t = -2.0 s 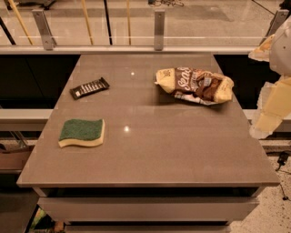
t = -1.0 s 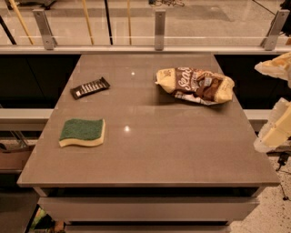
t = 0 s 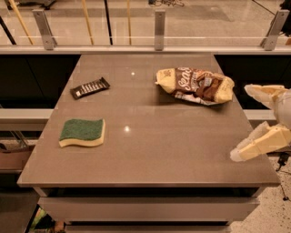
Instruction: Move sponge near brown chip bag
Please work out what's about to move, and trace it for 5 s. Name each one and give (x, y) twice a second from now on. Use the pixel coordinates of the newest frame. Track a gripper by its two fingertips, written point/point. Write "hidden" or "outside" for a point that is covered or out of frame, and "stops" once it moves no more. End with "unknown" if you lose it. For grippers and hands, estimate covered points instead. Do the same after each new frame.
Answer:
robot gripper: (233, 157)/(246, 88) (229, 154)/(244, 85) (225, 148)/(240, 80) (211, 144)/(224, 78) (196, 143)/(211, 78) (175, 143)/(195, 80) (156, 142)/(179, 83) (141, 146)/(161, 89) (127, 148)/(145, 94) (115, 149)/(132, 96) (108, 148)/(127, 96)

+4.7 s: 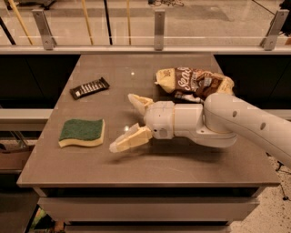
green and yellow sponge: (82, 133) (82, 133) (82, 133) (82, 133) (82, 133) (82, 133) (82, 133) (79, 134) (76, 135) (75, 135) (78, 132)
robot gripper: (112, 148)/(130, 96) (106, 148)/(126, 97) (100, 149)/(123, 98) (96, 151)/(120, 100) (93, 155)/(116, 102) (88, 159)/(111, 105) (80, 161)/(105, 105) (78, 152)/(95, 111) (75, 144)/(86, 117) (74, 143)/(84, 119) (77, 140)/(87, 117)

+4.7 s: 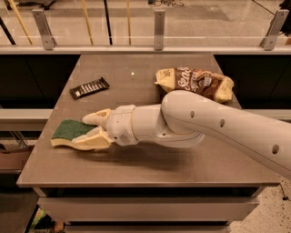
green and yellow sponge: (75, 135) (80, 131) (91, 129) (109, 126) (135, 122) (159, 119) (176, 118) (184, 115) (188, 111) (192, 106) (191, 106)
robot gripper: (73, 143)/(84, 120) (79, 139)/(89, 115) (90, 138)/(100, 112) (108, 136)/(118, 109) (135, 132)/(145, 106) (158, 128)/(170, 105) (176, 126)/(188, 106) (183, 120)/(196, 103) (187, 114)/(201, 99) (191, 109)/(203, 96) (191, 110)/(202, 96)

